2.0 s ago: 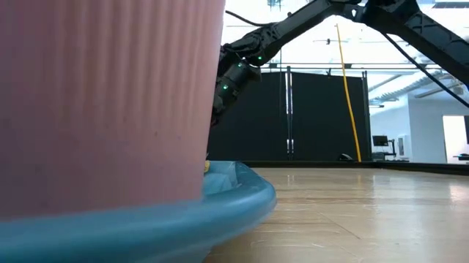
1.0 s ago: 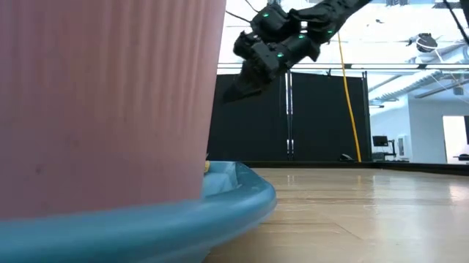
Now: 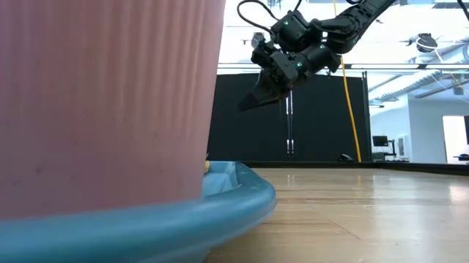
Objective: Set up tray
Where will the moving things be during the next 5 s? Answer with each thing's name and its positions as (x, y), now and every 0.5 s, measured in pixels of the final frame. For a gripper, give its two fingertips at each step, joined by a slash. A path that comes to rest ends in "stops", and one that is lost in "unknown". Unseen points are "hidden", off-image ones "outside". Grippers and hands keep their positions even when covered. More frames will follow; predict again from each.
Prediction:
knife with cream handle: hidden hidden hidden hidden hidden hidden hidden (196, 159) (205, 153) (206, 153) hidden
left gripper: outside outside outside outside outside outside outside (192, 161)/(191, 158) (201, 156)/(199, 153) (201, 156)/(199, 153) (196, 156)/(195, 153)

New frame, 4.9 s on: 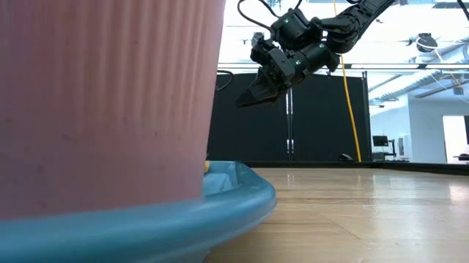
right gripper: (234, 106)/(237, 104) (238, 110)/(243, 107) (225, 119)/(230, 116) (215, 130)/(220, 127) (212, 128)/(217, 125) (215, 121)/(220, 119) (223, 112)/(228, 110) (236, 113)/(241, 110) (240, 116)/(245, 114) stops

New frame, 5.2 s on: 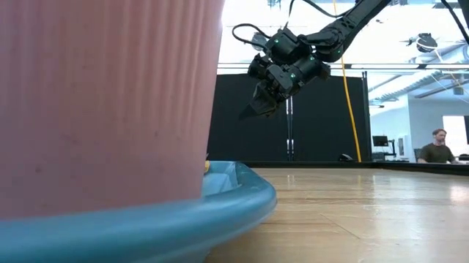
pink ribbed cup: (95, 102) (95, 102) (95, 102) (95, 102) (95, 102) (95, 102) (95, 102) (95, 102) (95, 102) (92, 102) (82, 102)
right gripper: (238, 119)/(243, 117) (238, 118)/(241, 116) (237, 118)/(241, 116) (237, 119)/(241, 117) (239, 121)/(243, 118) (236, 131)/(239, 128) (232, 140)/(236, 138) (230, 148)/(234, 146) (236, 150)/(239, 148) (238, 152)/(241, 151) (236, 154)/(239, 153)

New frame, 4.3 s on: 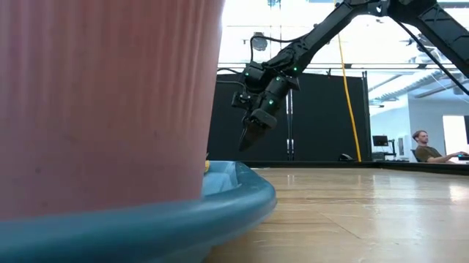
pink ribbed cup: (95, 102) (86, 102) (77, 102) (67, 102) (69, 102) (70, 102) (74, 105) (82, 111) stops
knife with cream handle: (230, 167) (230, 167) (230, 167) (230, 167) (230, 167) (230, 167) (230, 167) (230, 167) (236, 168) (240, 168) (240, 168)
right gripper: (239, 151)/(242, 150) (237, 153)/(240, 152) (235, 156)/(238, 155) (233, 158)/(237, 157) (236, 161)/(237, 159) (239, 165)/(237, 162) (243, 167)/(238, 163) (248, 168)/(243, 164) (239, 164)/(233, 160) (232, 162)/(226, 157) (236, 163)/(233, 159)

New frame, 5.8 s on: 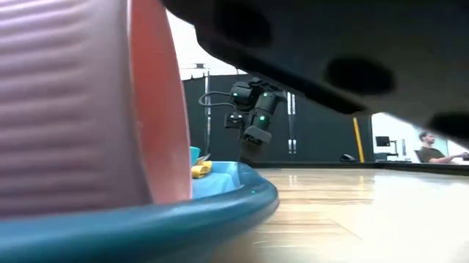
knife with cream handle: (240, 168) (242, 169) (244, 169) hidden (248, 168) (248, 168) (247, 170) (247, 170) (249, 168) stops
right gripper: (243, 167)/(239, 164) (242, 169)/(239, 166) (243, 165)/(240, 163) (243, 161)/(240, 158) (244, 164)/(241, 162) (243, 167)/(238, 165) (240, 170)/(236, 167) (240, 170)/(237, 168) (241, 168)/(238, 165) (238, 163)/(235, 160) (232, 161)/(229, 159)

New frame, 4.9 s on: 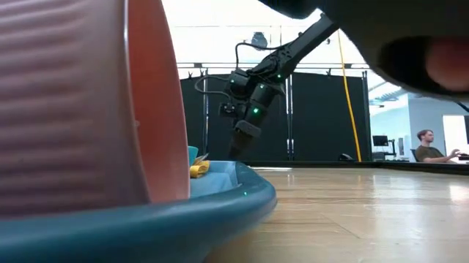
knife with cream handle: (250, 167) (249, 167) (248, 167) (250, 161) (253, 154) (253, 144) (248, 127) (251, 110) (266, 93) (261, 87) (251, 89)
right gripper: (230, 161)/(228, 158) (238, 164)/(236, 161) (246, 167)/(243, 165) (248, 163)/(245, 160) (248, 156)/(245, 153) (245, 147)/(243, 144) (238, 131)/(238, 126) (240, 113)/(242, 107) (254, 93)/(258, 87) (248, 86)/(251, 79) (240, 88)/(243, 82)
left gripper: outside outside outside outside outside outside outside outside (188, 66)/(188, 75) (187, 58)/(181, 82) (190, 50)/(188, 76)

